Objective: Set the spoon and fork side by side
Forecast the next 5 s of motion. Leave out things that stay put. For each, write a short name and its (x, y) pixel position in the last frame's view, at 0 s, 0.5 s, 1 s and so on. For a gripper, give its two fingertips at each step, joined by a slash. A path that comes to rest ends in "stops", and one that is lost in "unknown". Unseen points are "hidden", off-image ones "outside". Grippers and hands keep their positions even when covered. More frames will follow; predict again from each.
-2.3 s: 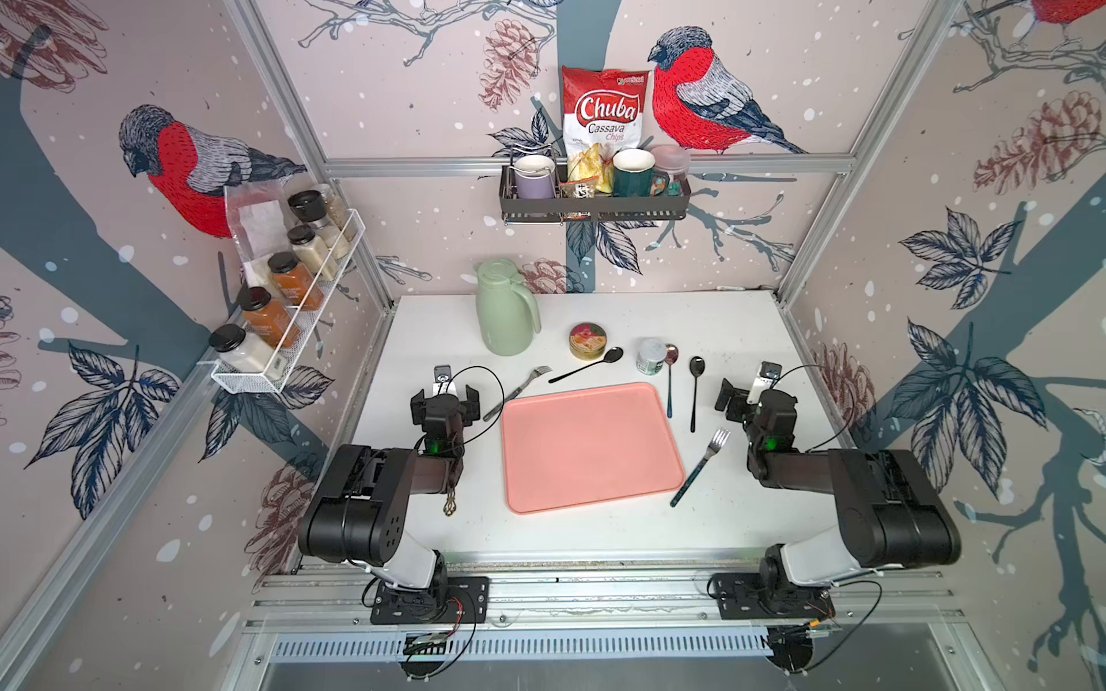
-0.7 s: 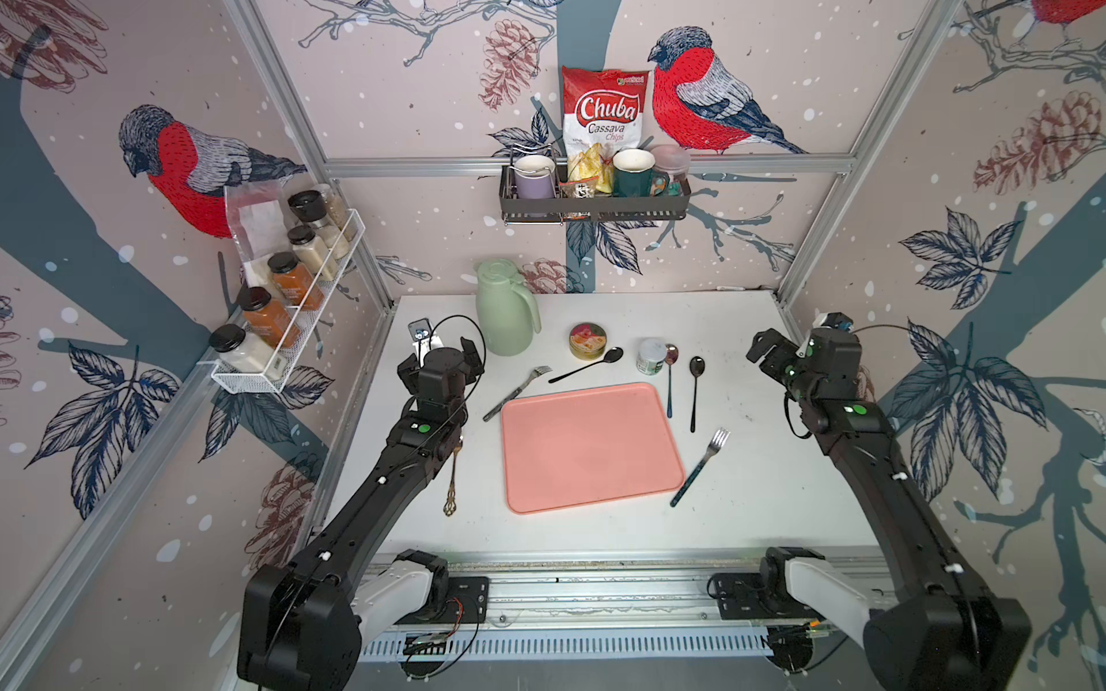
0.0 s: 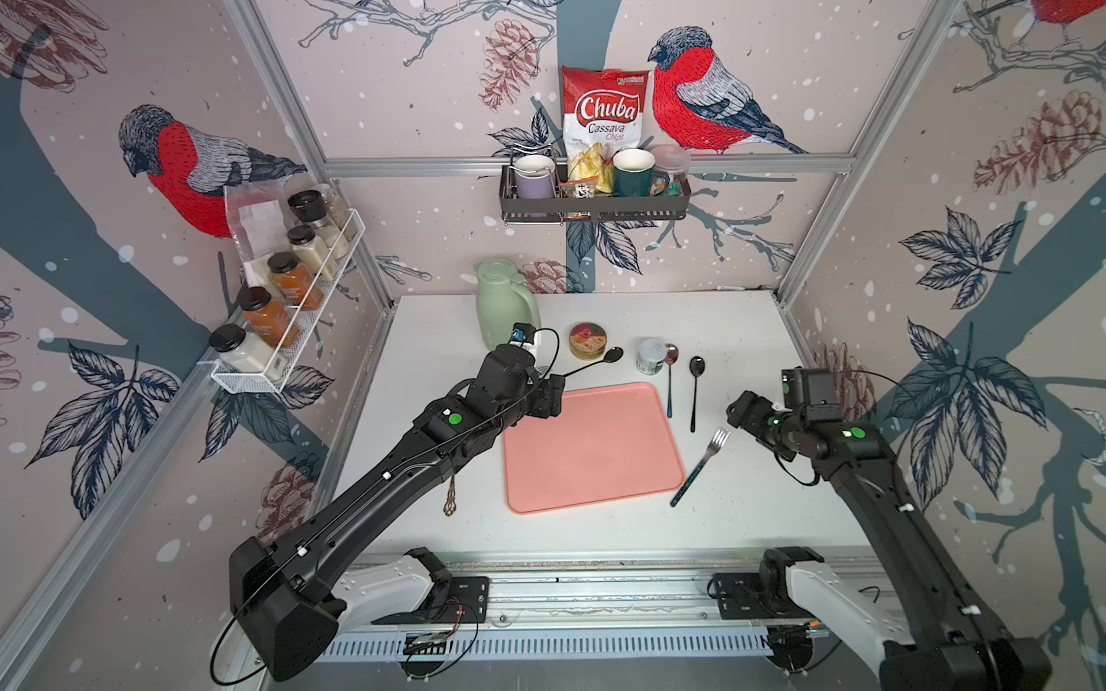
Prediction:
pink tray: (591, 447) (591, 447) (591, 447) (591, 447) (591, 447) (591, 447) (603, 440) (612, 434) stops
green-handled fork: (700, 468) (700, 468) (700, 468) (700, 470) (700, 473) (700, 463) (672, 444) (638, 427) (581, 421) (552, 422) (544, 426)
robot's left gripper: (527, 375)/(563, 381) (532, 392)/(568, 400) (533, 397)/(570, 406) (526, 405)/(567, 412) (486, 442)/(518, 437) (503, 453)/(530, 449) (526, 428)/(543, 426) (505, 422)/(529, 419) (447, 418)/(478, 408) (449, 429)/(481, 420) (454, 430)/(485, 422)
robot's right gripper: (729, 410)/(762, 433) (710, 461)/(739, 477) (695, 458)/(714, 469) (698, 463)/(705, 467) (700, 465)/(703, 466) (702, 452)/(704, 453) (679, 426)/(682, 427) (632, 413)/(634, 413) (566, 409)/(568, 410) (548, 417)/(550, 418) (543, 419)/(546, 419)

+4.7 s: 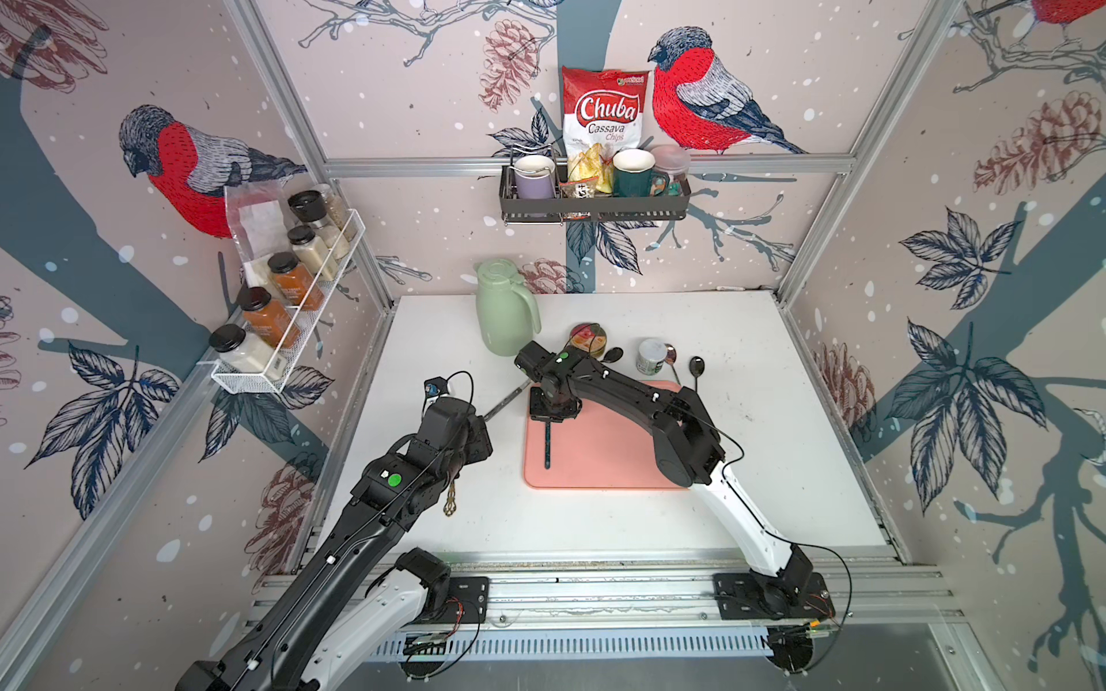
robot's left gripper: (453, 433)/(484, 425) (454, 430)/(485, 422) (453, 431)/(485, 423) (461, 426)/(493, 420) (484, 398)/(509, 399) (483, 392)/(501, 393) (448, 439)/(466, 434) (495, 417)/(513, 415) (514, 408)/(532, 408) stops
robot's right gripper: (545, 419)/(547, 419) (540, 420)/(543, 421) (529, 418)/(548, 420) (554, 394)/(579, 397) (595, 409)/(621, 410) (596, 420)/(620, 420) (590, 424)/(613, 424) (633, 403)/(655, 410) (704, 392)/(721, 401) (694, 386)/(709, 392) (692, 389)/(698, 392)

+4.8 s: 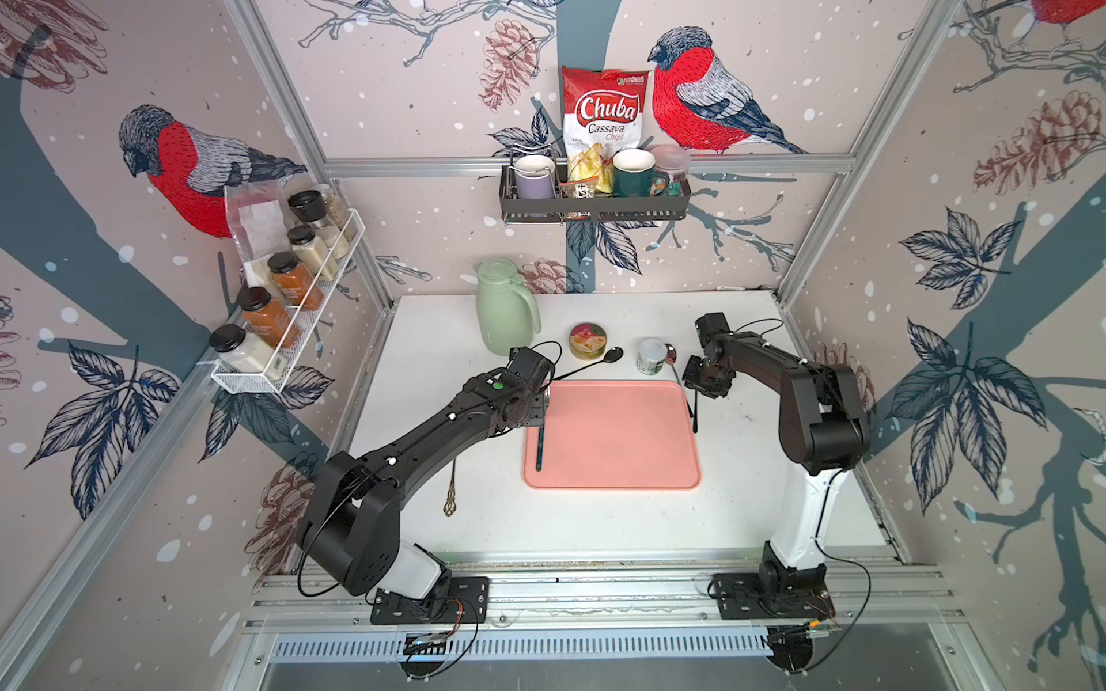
black spoon: (695, 394) (700, 388) (694, 385) (653, 391) (603, 405) (578, 417) (558, 427) stops
robot's left gripper: (513, 410)/(532, 410) (513, 407)/(532, 407) (510, 404)/(530, 404) (522, 413)/(542, 413) (531, 422)/(550, 422) (469, 412)/(491, 407) (466, 413)/(488, 408) (465, 413)/(488, 408) (478, 412)/(499, 409) (540, 417)/(558, 419) (558, 427)/(568, 429)
robot's right gripper: (689, 387)/(701, 392) (696, 391)/(697, 392) (709, 373)/(710, 373) (652, 379)/(653, 379) (589, 398)/(590, 398) (561, 410)/(562, 410) (556, 419)/(558, 420) (549, 423)/(562, 423) (572, 399)/(587, 401) (629, 399)/(644, 404) (630, 400)/(645, 405)

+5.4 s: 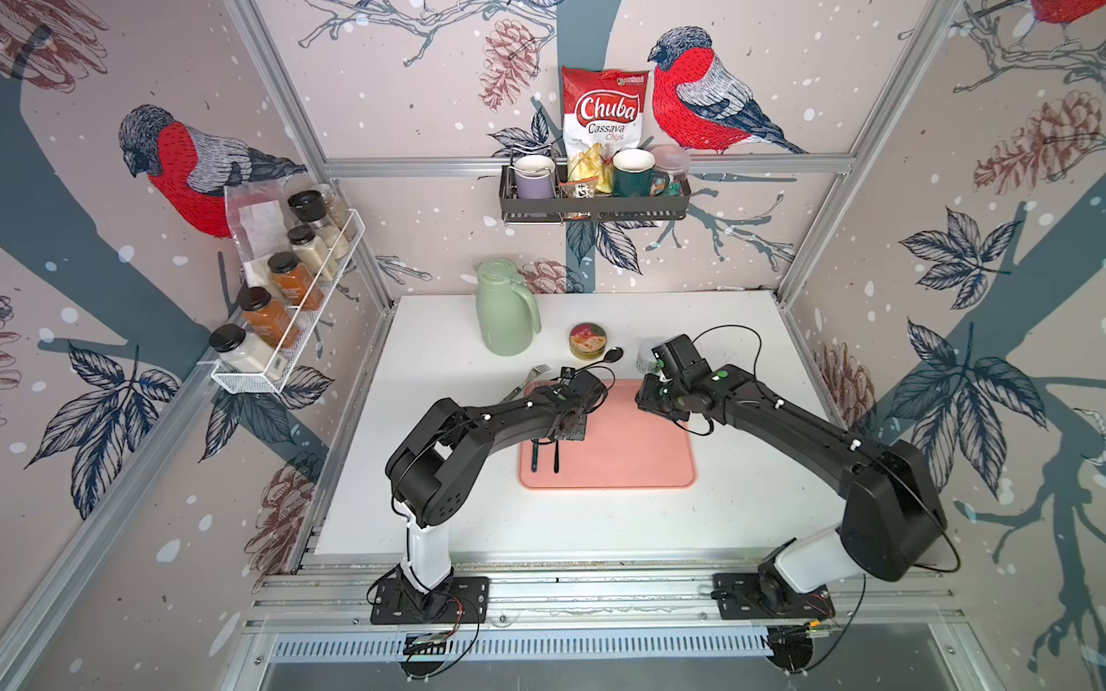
ornate gold fork: hidden hidden hidden hidden hidden hidden (453, 468) (457, 470) (461, 471) (464, 472) (476, 464)
robot's left gripper: (556, 423)/(566, 425) (557, 425)/(560, 425) (554, 427)/(556, 427) (553, 425)/(554, 425) (545, 408)/(560, 408) (479, 424)/(495, 422) (444, 466)/(461, 459) (446, 466)/(465, 457) (460, 472)/(469, 469) (463, 471)/(470, 468) (473, 470)/(475, 470)

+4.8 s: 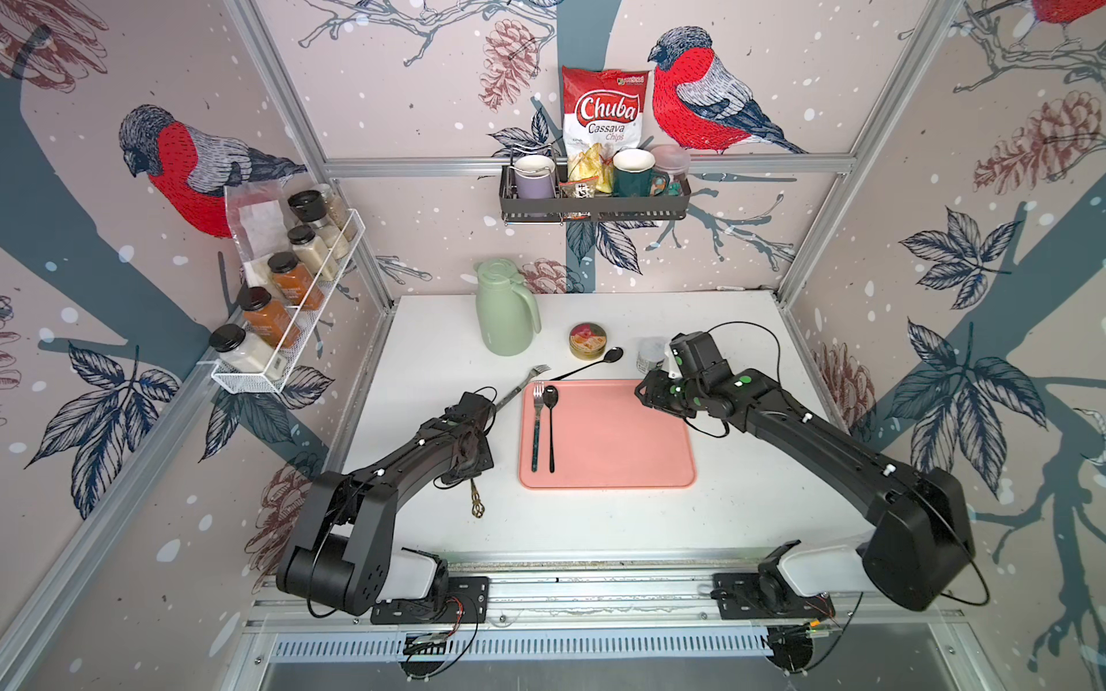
ornate gold fork: (468, 472) (487, 453) (537, 420) (567, 416) (567, 427) stops
robot's left gripper: (469, 469)/(471, 468) (489, 446)/(490, 446) (540, 413)/(542, 413) (567, 413)/(569, 413) (565, 424)/(569, 424) (567, 426)/(573, 426) (567, 425)/(571, 425) (565, 421)/(573, 420) (560, 400)/(572, 401) (543, 414)/(558, 418) (539, 414)/(553, 418)
robot's right gripper: (636, 392)/(654, 398) (660, 394)/(678, 402) (675, 395)/(692, 405) (685, 398)/(701, 408) (685, 401)/(701, 411) (686, 401)/(702, 411) (686, 401)/(703, 411) (699, 396)/(716, 406) (701, 380)/(718, 388) (701, 374)/(719, 382) (685, 378)/(700, 385)

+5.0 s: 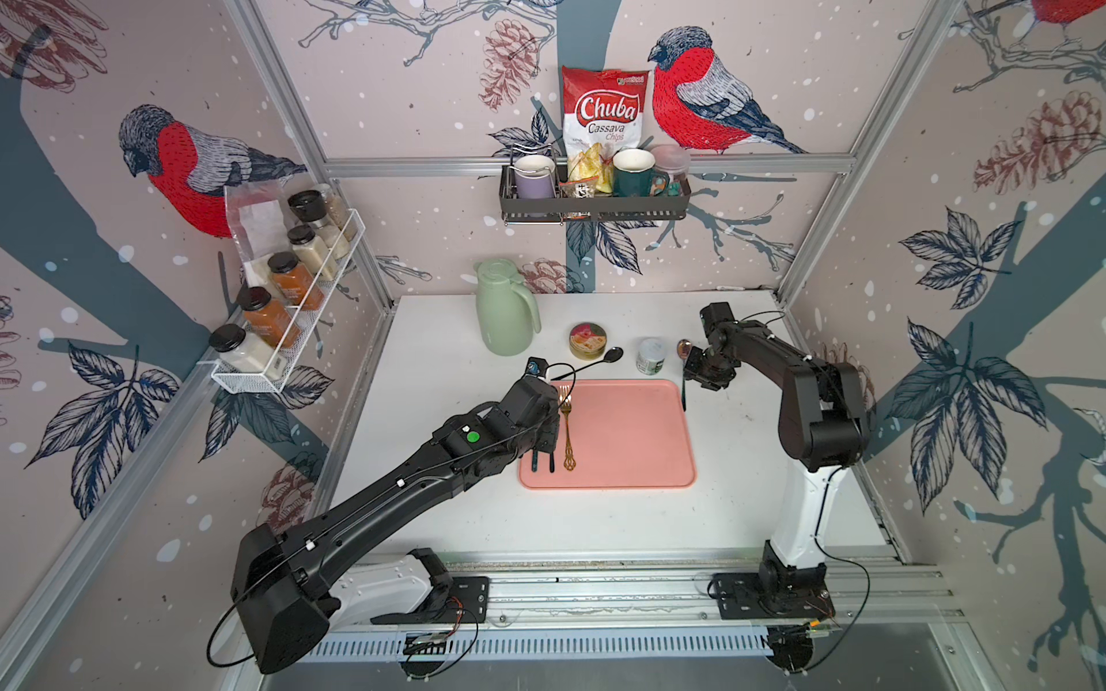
iridescent copper spoon: (684, 375) (684, 375) (686, 375) (693, 371) (659, 385) (625, 398) (599, 410) (585, 421) (581, 427) stops
robot's left gripper: (539, 414)/(553, 418) (535, 413)/(550, 416) (529, 413)/(543, 416) (529, 413)/(543, 416) (526, 414)/(540, 416) (517, 424)/(532, 426) (497, 433)/(512, 433) stops
robot's right gripper: (685, 378)/(700, 385) (679, 379)/(690, 383) (681, 380)/(687, 382) (689, 377)/(690, 378) (682, 367)/(684, 367) (626, 391)/(628, 391) (594, 412)/(595, 412) (582, 423)/(583, 423) (580, 430)/(583, 430) (579, 435)/(582, 435) (572, 436)/(588, 436)

